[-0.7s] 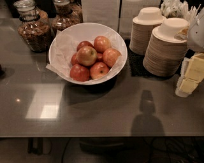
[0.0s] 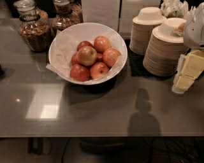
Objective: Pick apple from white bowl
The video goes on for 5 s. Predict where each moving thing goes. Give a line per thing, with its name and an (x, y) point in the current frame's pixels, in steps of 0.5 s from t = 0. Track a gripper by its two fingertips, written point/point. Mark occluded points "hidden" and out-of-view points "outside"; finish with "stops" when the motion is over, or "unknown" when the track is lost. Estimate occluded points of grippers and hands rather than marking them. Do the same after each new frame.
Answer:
robot gripper with yellow fingers: (178, 91)/(172, 33) (161, 86)/(153, 29) (145, 80)/(134, 24) (129, 75)/(119, 20) (105, 71)/(99, 17) (91, 74)/(85, 23) (87, 77)/(81, 27) (89, 79)/(82, 30) (89, 77)/(83, 29) (89, 76)/(82, 28) (88, 76)/(80, 29)

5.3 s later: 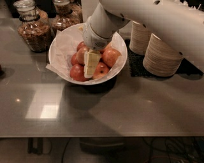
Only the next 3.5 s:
red-yellow apple: (87, 56) (87, 56) (87, 56) (86, 56) (86, 56) (85, 56) (80, 40) (76, 25)
robot gripper with yellow fingers: (88, 76)/(80, 30) (87, 75)/(80, 36) (86, 73)/(80, 40) (85, 70)/(80, 43) (84, 67)/(81, 46) (83, 66)/(80, 44) (79, 50)/(74, 28) (76, 35)/(69, 13)

